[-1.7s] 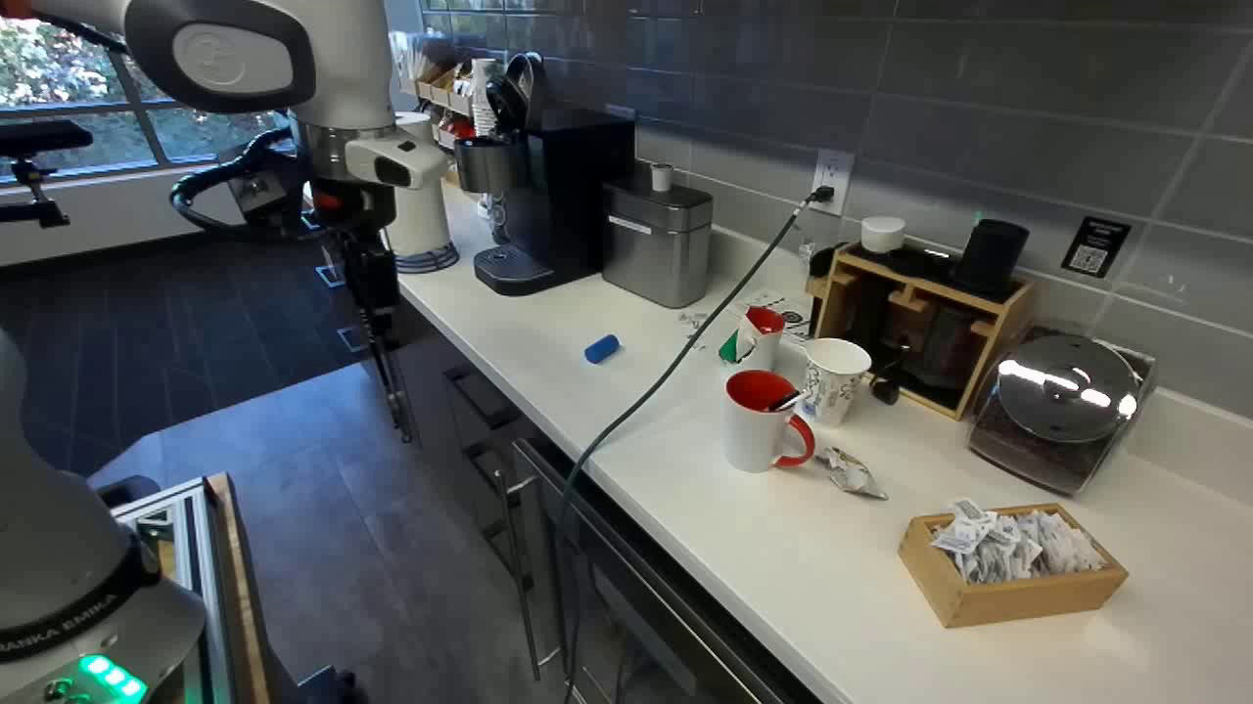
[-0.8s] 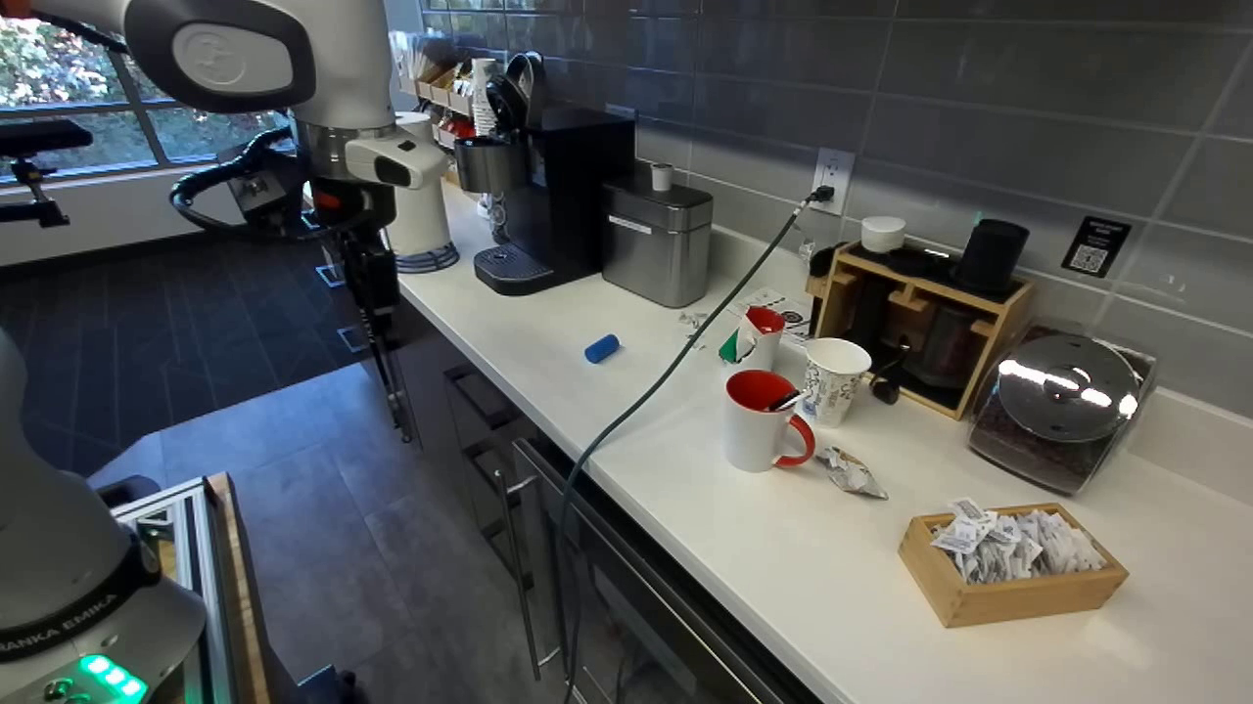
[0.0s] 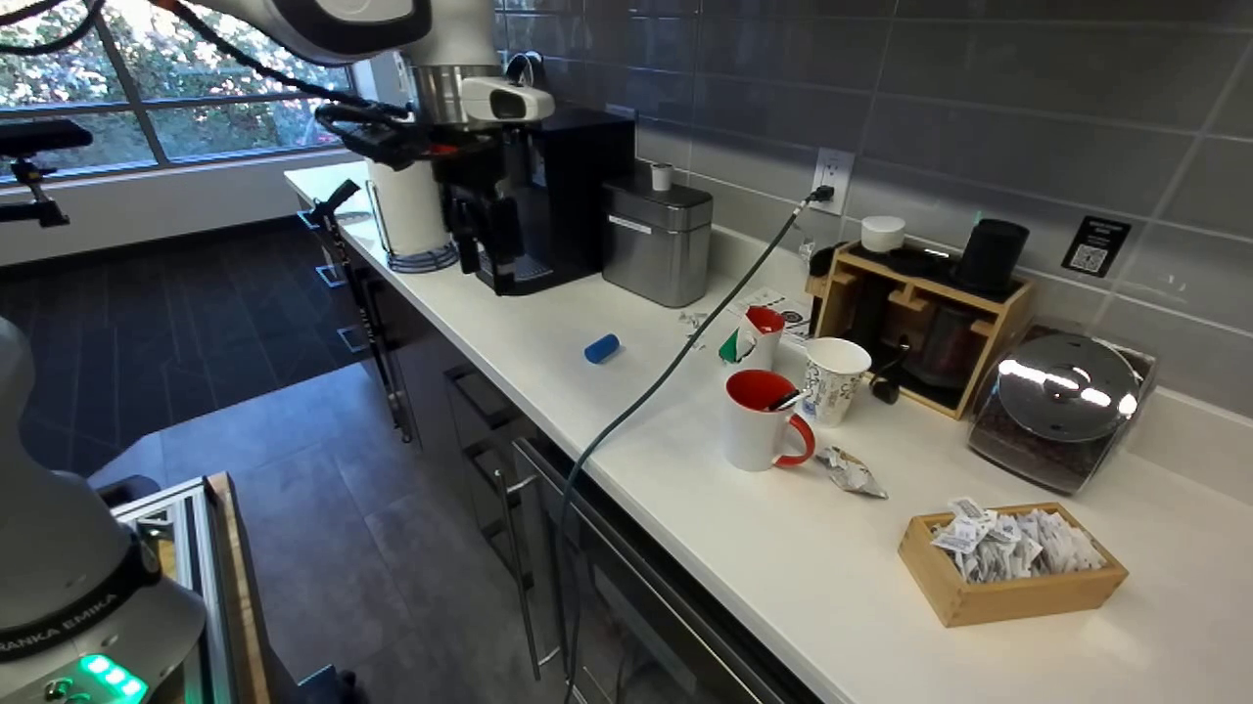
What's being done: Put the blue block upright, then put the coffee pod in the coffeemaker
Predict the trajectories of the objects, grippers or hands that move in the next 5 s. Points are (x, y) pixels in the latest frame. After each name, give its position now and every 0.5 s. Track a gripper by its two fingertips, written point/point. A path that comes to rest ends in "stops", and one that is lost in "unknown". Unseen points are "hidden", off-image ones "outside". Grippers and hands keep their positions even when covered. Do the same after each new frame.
gripper: (509, 294)/(476, 275) (556, 272)/(514, 257) (603, 273)/(560, 263) (627, 277)/(582, 271) (633, 273)/(588, 269) (630, 303)/(590, 292) (624, 336)/(592, 318) (624, 335)/(592, 318) (624, 336)/(592, 319) (626, 344)/(593, 327) (621, 347)/(594, 333)

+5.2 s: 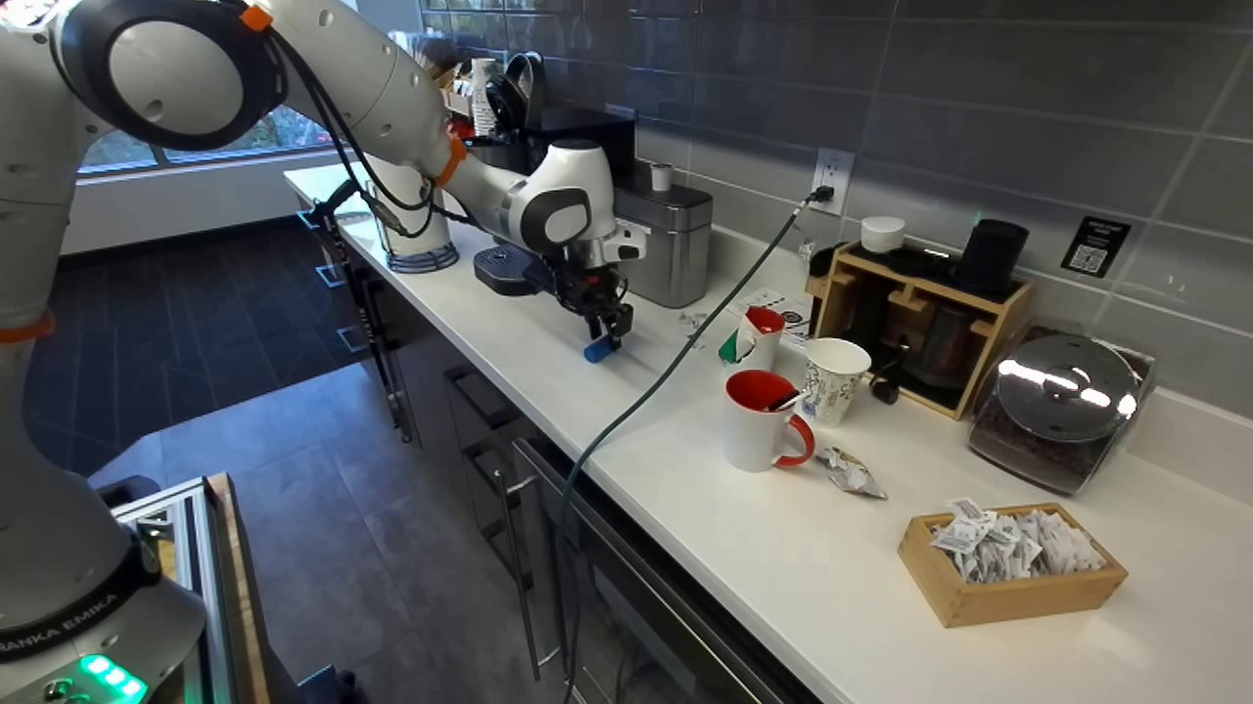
blue cylindrical block: (599, 348) (616, 326) (633, 304) (634, 285) (612, 273) (595, 272) (594, 288) (593, 301) stops
gripper: (617, 348)/(598, 338) (631, 326)/(620, 321) (650, 295)/(640, 290) (653, 284)/(643, 279) (618, 258)/(606, 255) (600, 258)/(587, 257) (602, 280)/(589, 278) (601, 288)/(584, 286) (610, 288)/(573, 283) (611, 262)/(573, 260) (616, 194)/(578, 198)

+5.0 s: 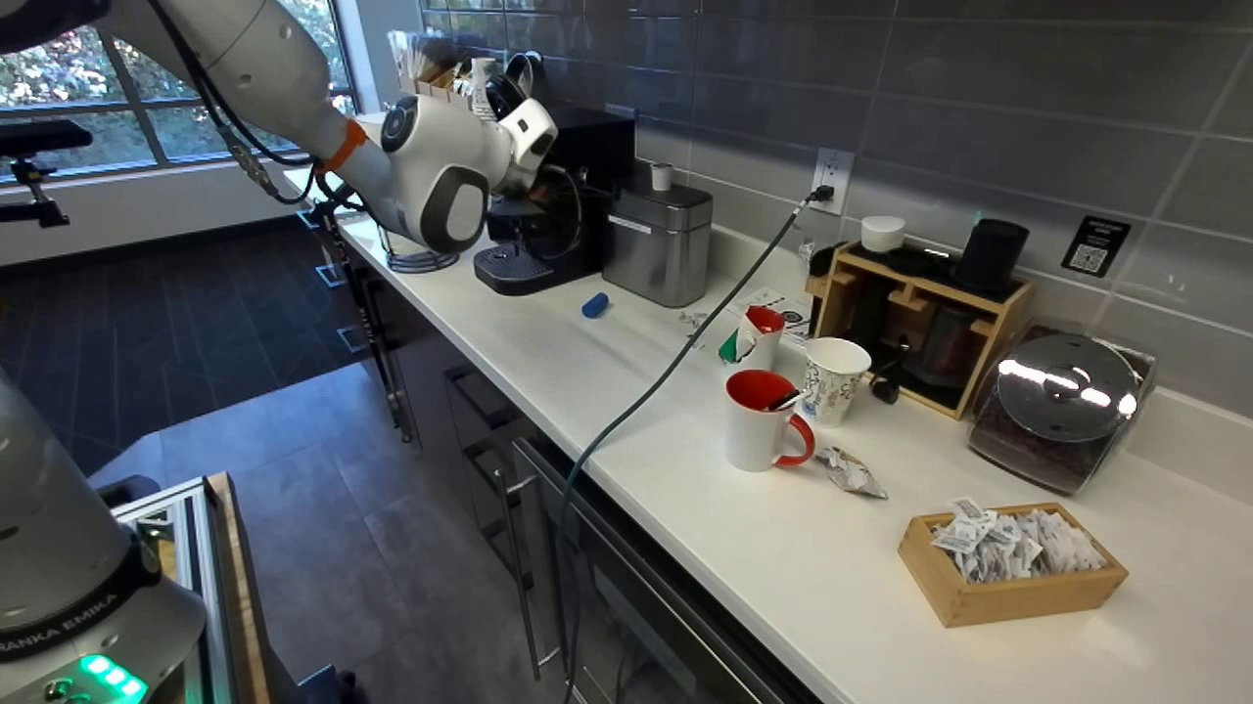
gripper: (616, 194)/(578, 198) (618, 182)/(579, 186) (657, 140)/(618, 143) (640, 110)/(600, 111) (667, 111)/(627, 114) (664, 121)/(623, 125) (670, 135)/(627, 132) (675, 137)/(633, 130) (678, 143)/(637, 137) (677, 156)/(635, 150) (677, 160)/(636, 158)

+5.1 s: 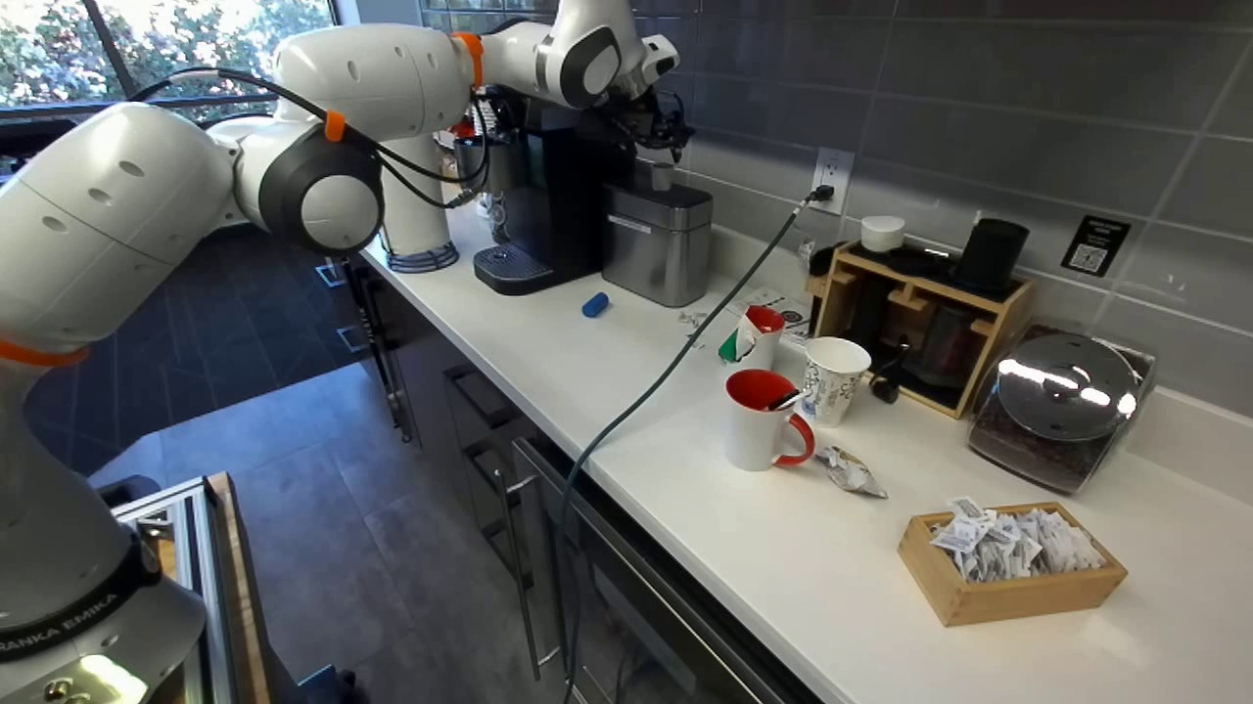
white coffee pod: (662, 178) (662, 178) (662, 178) (662, 178) (662, 178) (662, 178) (662, 178) (640, 143) (626, 151) (649, 161) (634, 145)
gripper: (678, 160)/(637, 158) (683, 156)/(643, 155) (696, 159)/(657, 159) (691, 155)/(652, 155) (682, 158)/(644, 157) (684, 169)/(647, 166) (677, 171)/(655, 169) (644, 142)/(622, 141) (638, 139)/(617, 138) (667, 155)/(650, 150) (643, 138)/(627, 135)

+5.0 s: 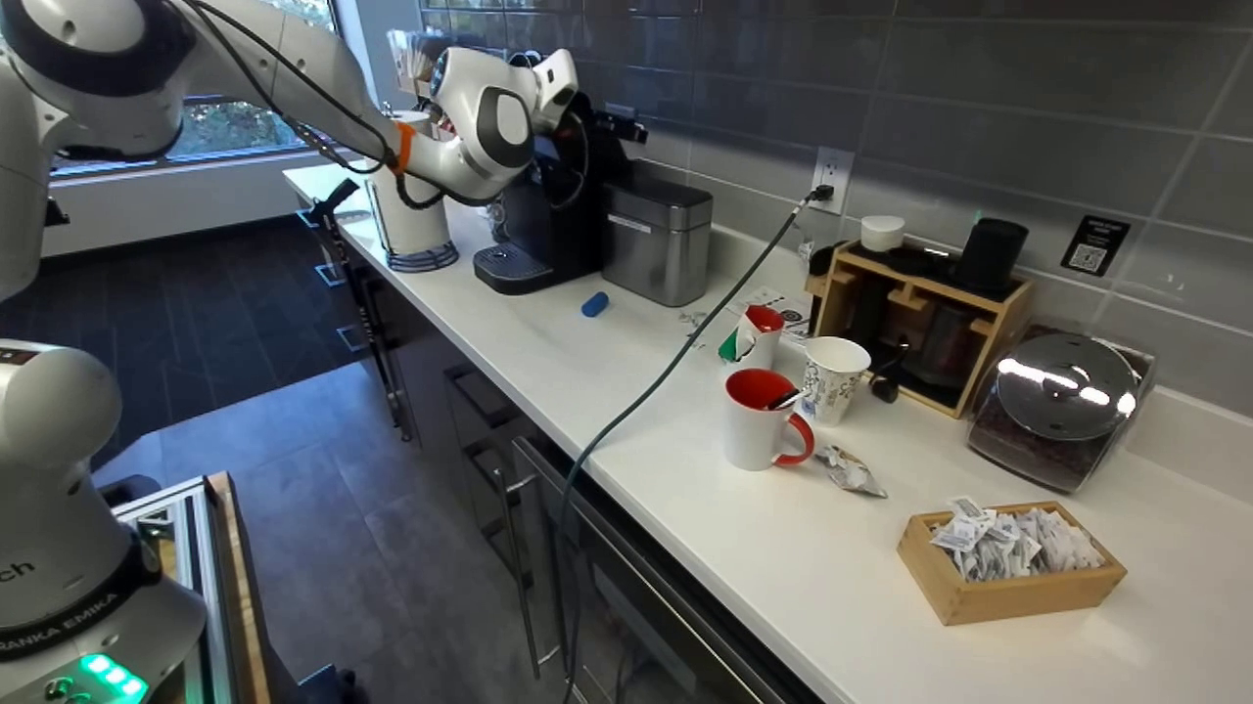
white coffee pod: (634, 145) (574, 156) (542, 170) (513, 128) (484, 105) (454, 84) (442, 77) (437, 78) (431, 90) (437, 112) (450, 115)
gripper: (643, 138)/(627, 135) (582, 148)/(569, 143) (551, 163)/(538, 158) (526, 119)/(510, 122) (475, 84)/(455, 92) (462, 71)/(439, 78) (456, 61)/(433, 66) (450, 63)/(425, 67) (438, 73)/(414, 76) (447, 102)/(424, 102) (460, 103)/(437, 102)

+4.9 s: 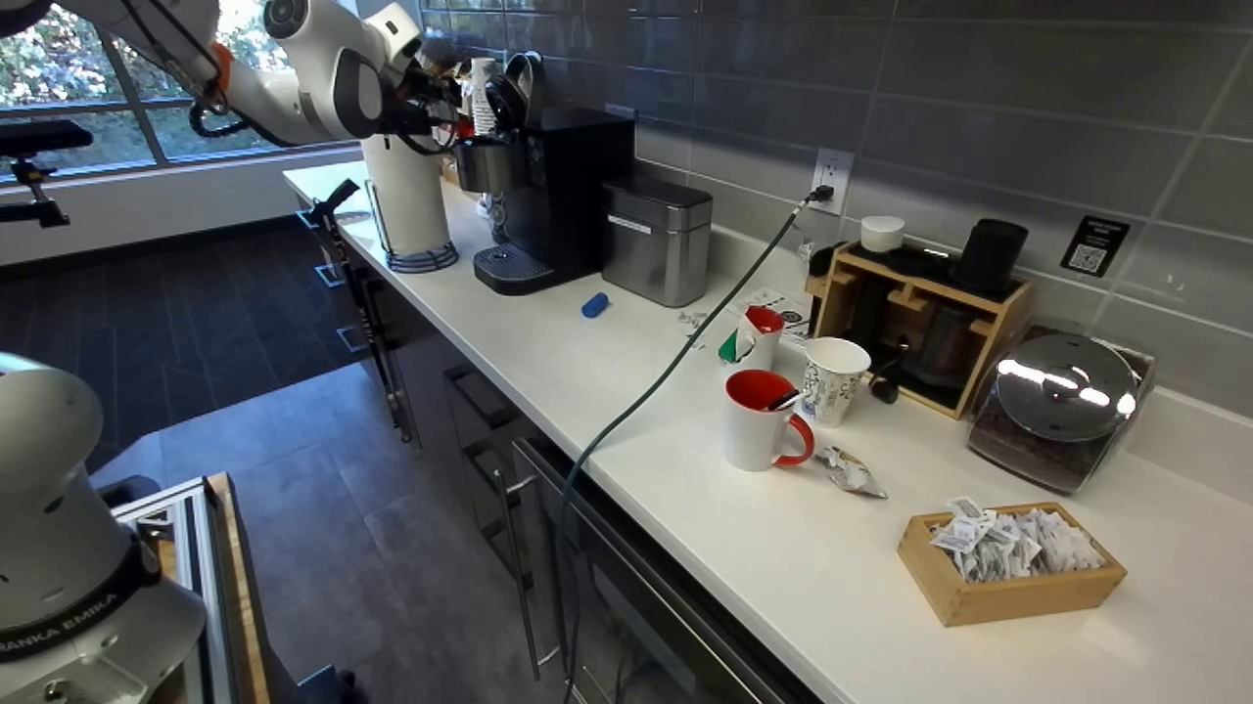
white coffee pod: (444, 113) (488, 123) (504, 120) (506, 123) (500, 124) stops
gripper: (458, 101)/(435, 101) (506, 112)/(483, 111) (512, 119)/(489, 117) (498, 112)/(474, 110) (465, 110)/(441, 106) (487, 122)/(465, 118) (481, 115)/(459, 113) (496, 118)/(474, 118) stops

